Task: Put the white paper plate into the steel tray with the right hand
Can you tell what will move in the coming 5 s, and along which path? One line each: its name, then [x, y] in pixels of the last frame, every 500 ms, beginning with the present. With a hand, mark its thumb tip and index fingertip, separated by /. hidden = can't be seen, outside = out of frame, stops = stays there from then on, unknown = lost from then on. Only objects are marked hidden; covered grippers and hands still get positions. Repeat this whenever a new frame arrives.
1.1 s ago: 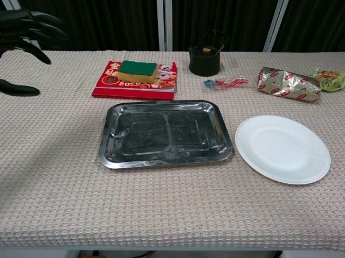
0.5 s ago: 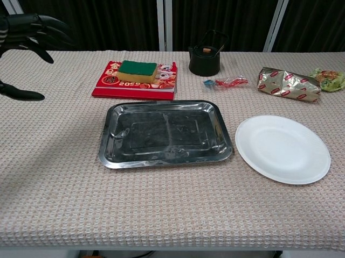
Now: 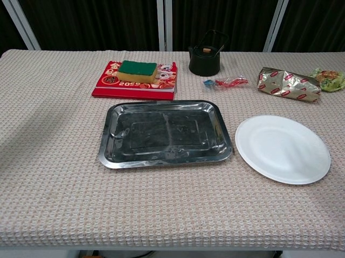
white paper plate: [282, 149] [282, 149] [282, 149] [282, 146] [282, 134] [283, 111] [252, 85] [187, 82] [158, 104] [164, 119] [172, 126]
right robot hand: outside outside [332, 183]/[298, 140] [312, 174]/[294, 150] [312, 147]/[306, 142] [311, 114]/[307, 111] [280, 81]/[276, 78] [209, 78]/[206, 74] [177, 105]/[173, 102] [188, 130]/[184, 125] [195, 145]/[190, 136]

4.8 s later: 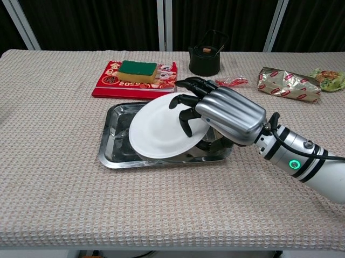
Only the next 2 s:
white paper plate: [170, 125] [176, 127] [179, 135] stops
right robot hand: [195, 142]/[190, 135] [196, 149]/[191, 138] [203, 165]/[169, 112] [227, 148]/[191, 87] [336, 110]/[309, 37]

